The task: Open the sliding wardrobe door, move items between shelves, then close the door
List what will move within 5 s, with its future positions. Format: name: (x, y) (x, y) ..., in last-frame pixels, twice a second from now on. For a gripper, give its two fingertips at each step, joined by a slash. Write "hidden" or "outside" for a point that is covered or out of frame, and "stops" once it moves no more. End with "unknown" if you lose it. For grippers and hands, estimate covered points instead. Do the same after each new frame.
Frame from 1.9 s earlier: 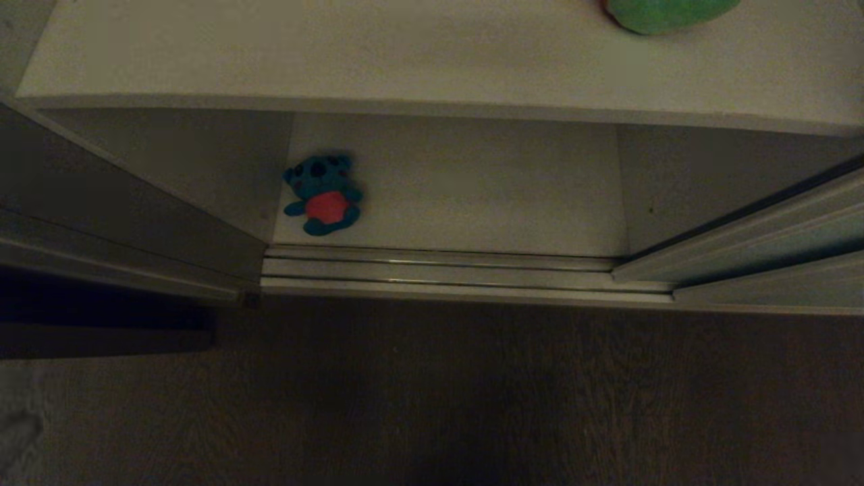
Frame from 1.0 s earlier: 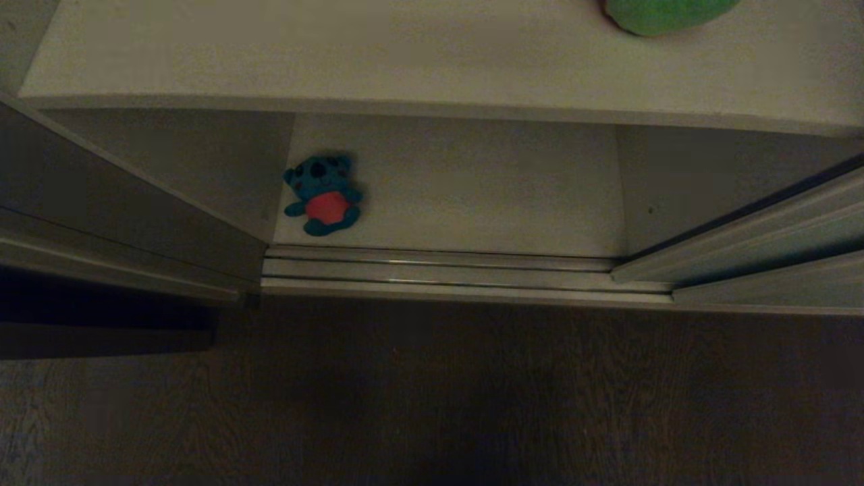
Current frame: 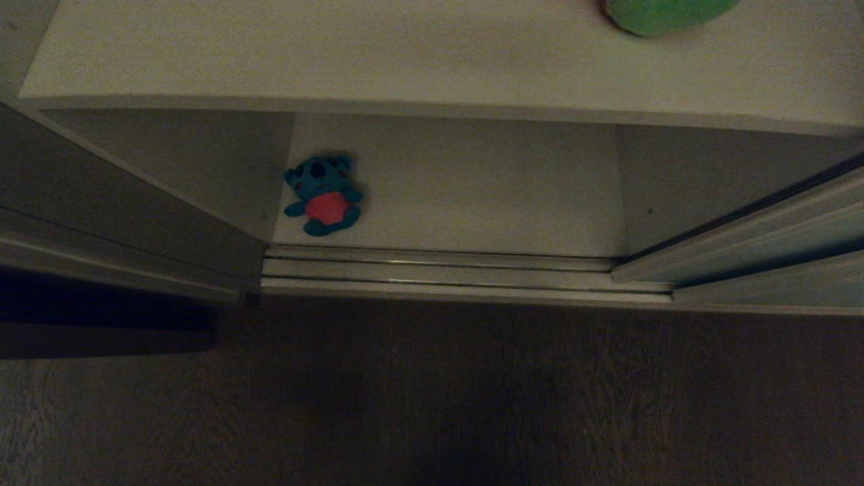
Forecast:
green frog plush toy: (671, 12) (644, 25) (602, 46) (572, 82) (552, 121) (546, 134) (544, 138) (544, 139) (566, 139) (594, 139) (633, 139)

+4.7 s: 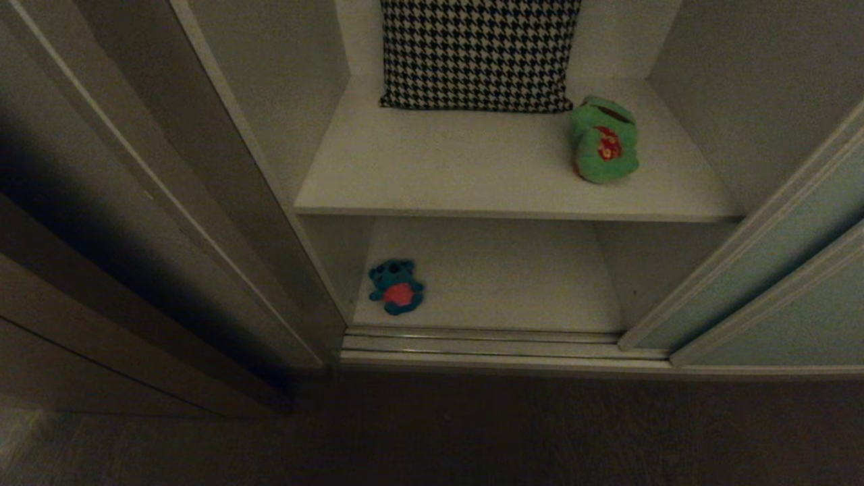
green frog plush toy: (603, 139) (648, 139) (688, 139) stops
robot's right gripper: outside outside outside outside outside outside outside (837, 159)/(844, 159) (741, 161)/(793, 159) (674, 153)/(735, 150) (672, 144)/(737, 139)

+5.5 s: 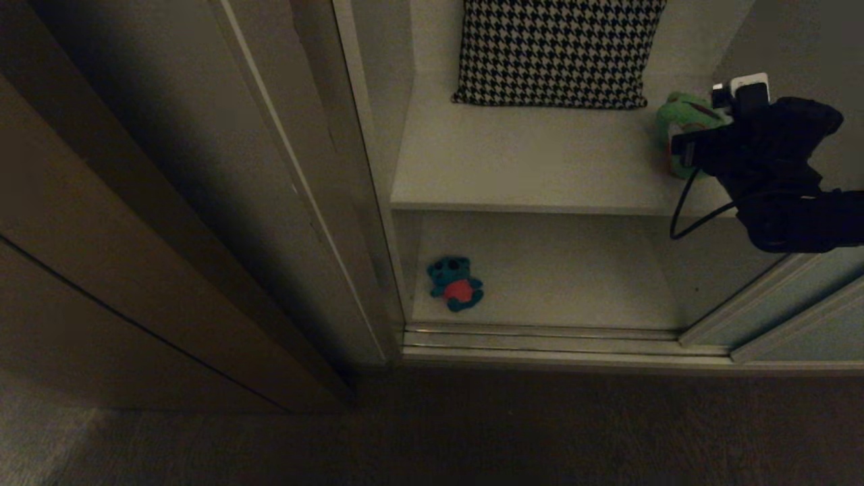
green frog plush toy: (694, 136) (696, 135) (699, 134) (704, 134) (738, 131) (778, 135) (827, 222) (848, 359) (850, 442) (841, 471) (833, 462)
robot's right gripper: (671, 129)/(738, 120) (662, 136)/(727, 124) (672, 134)/(731, 123) (697, 129)/(702, 128) (725, 121)/(732, 120) (775, 104)/(783, 103) (846, 180)/(855, 180) outside outside outside outside

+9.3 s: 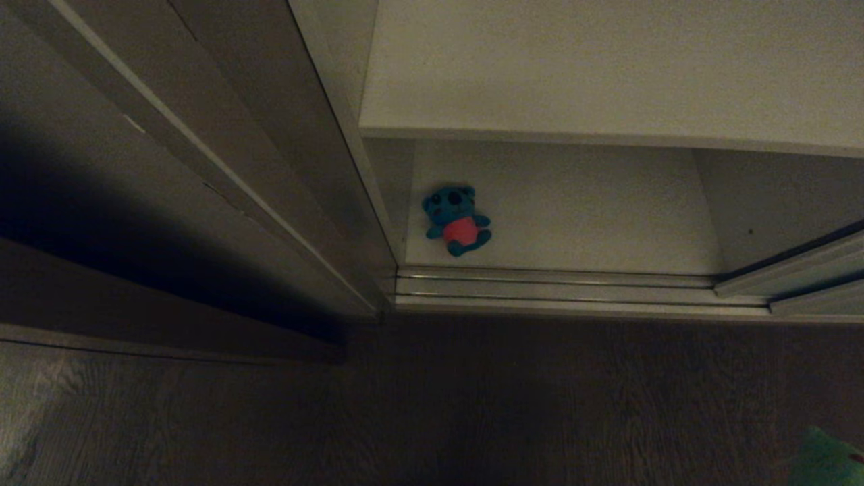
green frog plush toy: (833, 462) (832, 462) (831, 462) (830, 462) (830, 462) (833, 462) (837, 438) (821, 394) (788, 355) (754, 304) (731, 236)
robot's right gripper: outside outside outside outside outside outside outside (848, 363)/(856, 363) (799, 311)/(806, 312) (755, 275)/(761, 276) (731, 215)/(738, 215)

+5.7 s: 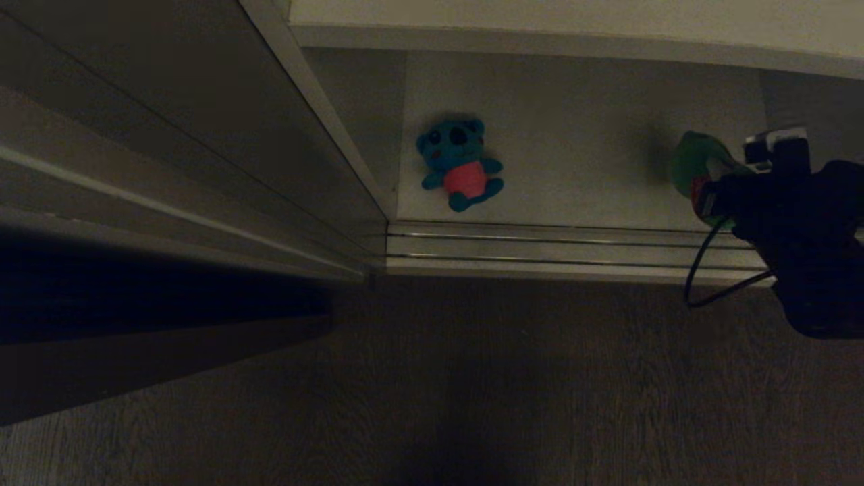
green frog plush toy: (713, 182) (699, 171) (695, 159) (702, 154) (695, 159) (686, 161) stops
robot's right gripper: (709, 168)/(715, 168) (685, 160)/(690, 158) (685, 150)/(690, 148) (676, 158)/(709, 147) (676, 157)/(732, 142) (677, 177)/(741, 160) (712, 270)/(741, 262) (813, 364)/(815, 363) outside outside outside

